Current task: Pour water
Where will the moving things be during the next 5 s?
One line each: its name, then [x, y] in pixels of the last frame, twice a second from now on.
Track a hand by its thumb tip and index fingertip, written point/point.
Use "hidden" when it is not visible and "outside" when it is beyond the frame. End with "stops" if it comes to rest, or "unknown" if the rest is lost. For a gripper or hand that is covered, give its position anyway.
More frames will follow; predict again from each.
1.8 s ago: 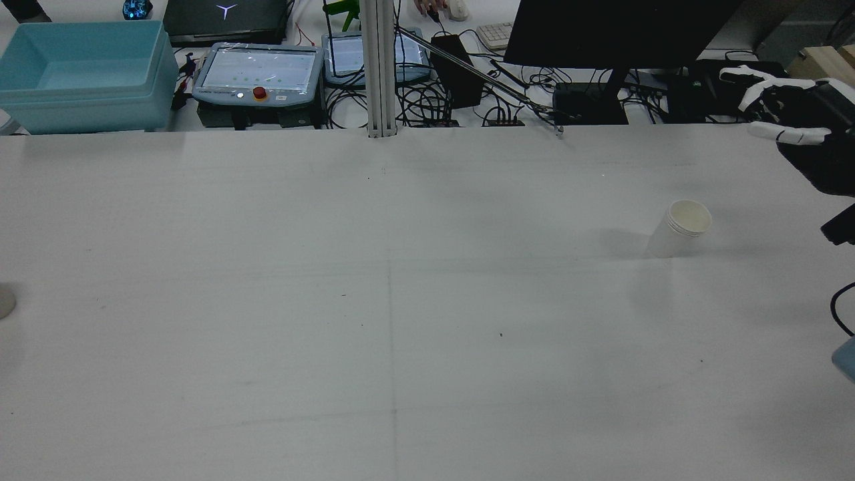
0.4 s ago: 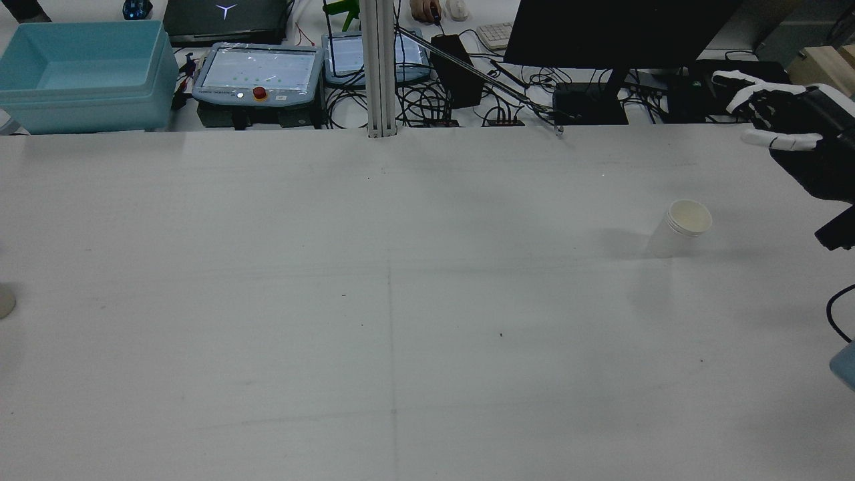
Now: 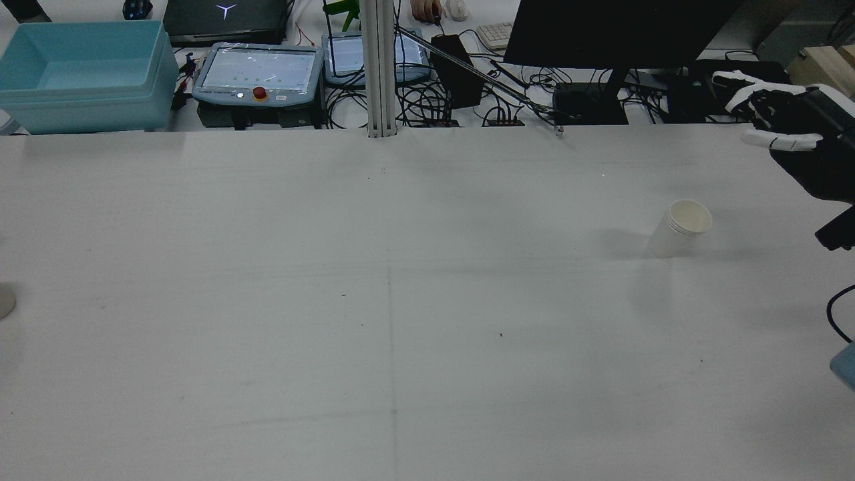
right robot hand: [741, 136]/[727, 111] [743, 136]/[727, 110] [747, 137]/[731, 108] [753, 139]/[735, 109] [759, 142]/[738, 109] [764, 144]/[741, 110] [759, 172]/[739, 136] [754, 200]/[736, 163] [756, 226]/[733, 182] [710, 254]/[687, 201] [655, 264]/[647, 228]

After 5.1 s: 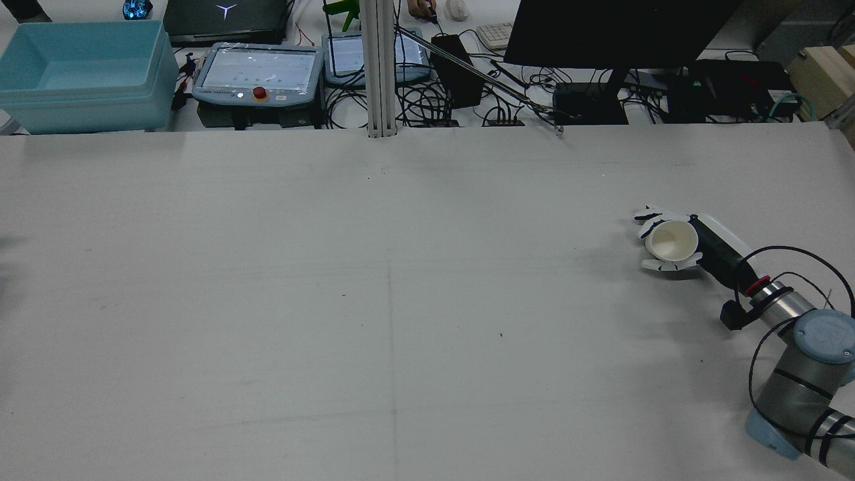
white paper cup: [668, 242] [660, 237] [667, 210] [656, 109] [622, 60] [571, 10] [423, 39] [409, 80] [410, 117] [517, 119] [624, 122]
beige mug: hidden hidden hidden [5, 214] [69, 200] [187, 210] [283, 184] [309, 207] [320, 229] [220, 245] [121, 260]
left robot hand: outside outside outside [31, 237]/[36, 199] [97, 225]/[106, 189] [209, 236]/[223, 203] [304, 213]/[319, 179] [329, 237]/[346, 202] [338, 259]/[357, 225] [241, 271]/[257, 237] [144, 284]/[157, 250]
right robot hand: [643, 265]/[640, 235] [644, 257]/[634, 240] [648, 233]/[638, 214] [630, 144]/[617, 129] [593, 102]/[581, 88] [546, 51]/[532, 38] [426, 84]/[414, 65] [425, 118]/[403, 76] [435, 148]/[406, 89] [523, 152]/[501, 107] [610, 156]/[597, 125]

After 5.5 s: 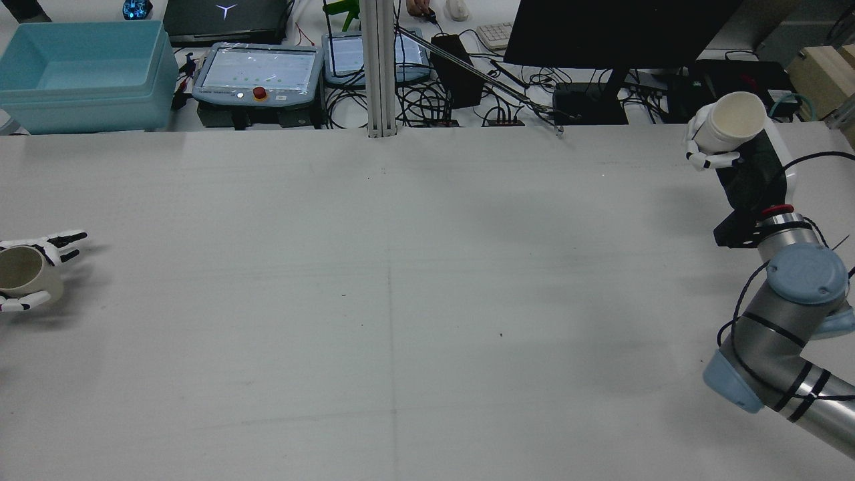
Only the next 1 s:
white paper cup: [728, 124] [719, 147] [709, 169]
right robot hand: [696, 160]/[689, 143] [688, 178]/[682, 161] [680, 195]/[675, 180]

